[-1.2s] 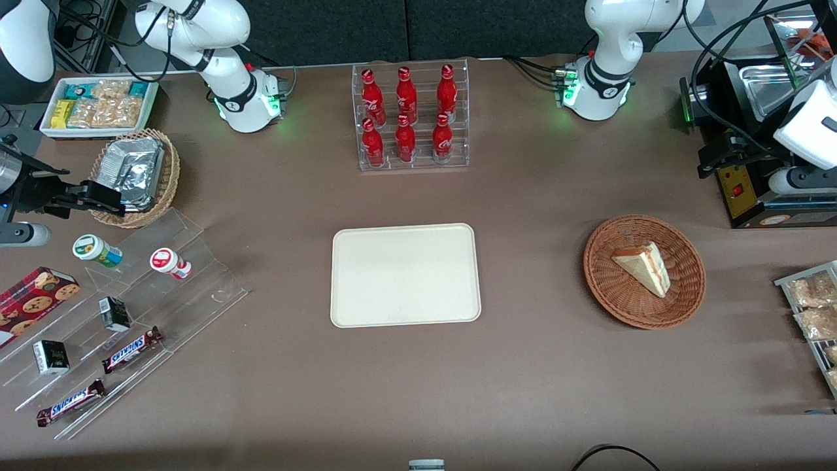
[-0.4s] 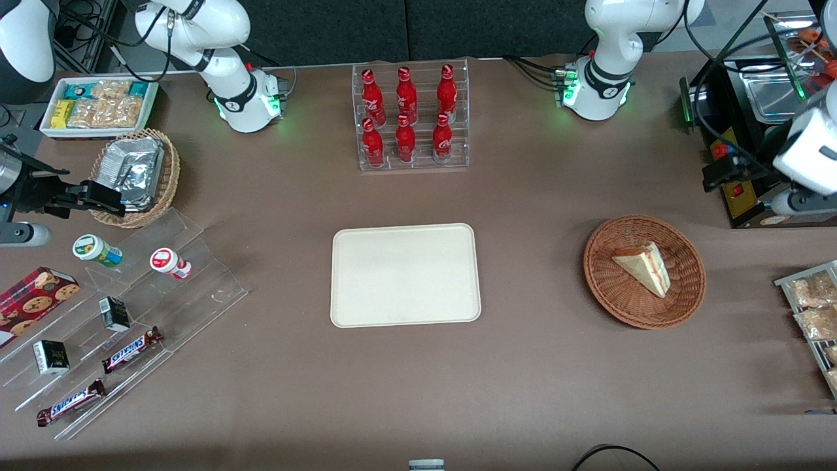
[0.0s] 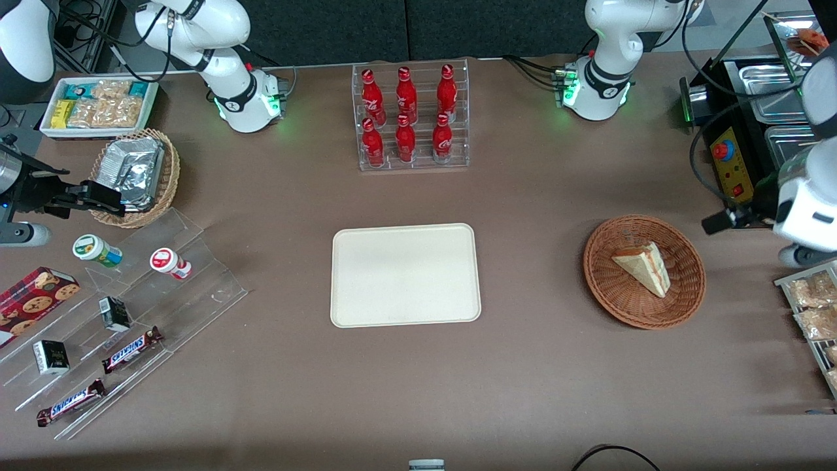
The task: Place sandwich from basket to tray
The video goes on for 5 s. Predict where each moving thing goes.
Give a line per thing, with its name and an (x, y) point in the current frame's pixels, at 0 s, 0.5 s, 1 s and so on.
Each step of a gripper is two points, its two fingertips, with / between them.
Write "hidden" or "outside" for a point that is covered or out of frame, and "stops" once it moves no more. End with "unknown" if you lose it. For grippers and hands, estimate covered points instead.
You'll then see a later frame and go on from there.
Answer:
triangular sandwich: (645, 267) (645, 267) (645, 267) (645, 267) (645, 267) (645, 268) (646, 267) (639, 254) (593, 229) (545, 212) (485, 228)
gripper: (707, 230)/(754, 212) (684, 274)/(715, 245) (653, 279)/(675, 251) (641, 270)/(661, 244) (636, 266)/(655, 241) (638, 264)/(649, 249) (643, 263)/(647, 257) (648, 242)/(654, 235) (613, 211)/(621, 205) (536, 184)/(543, 181) (475, 200)/(482, 198)

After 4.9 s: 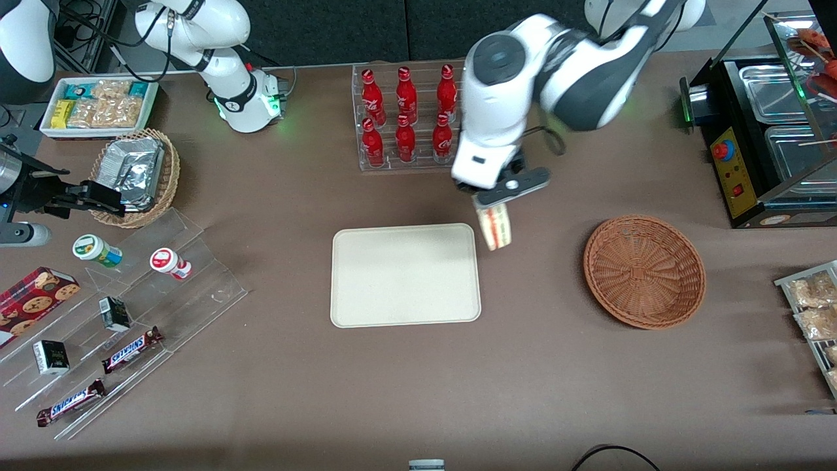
triangular sandwich: (493, 222) (446, 256) (428, 268) (423, 266) stops
gripper: (485, 195)/(491, 193) (437, 229)/(443, 227) (425, 247)/(430, 246) (421, 242)/(426, 242) (425, 245)/(429, 244) (413, 248)/(437, 246) (415, 240)/(454, 231) (468, 228)/(511, 210) (538, 213)/(587, 196) (638, 192)/(696, 180) (712, 163)/(772, 158)

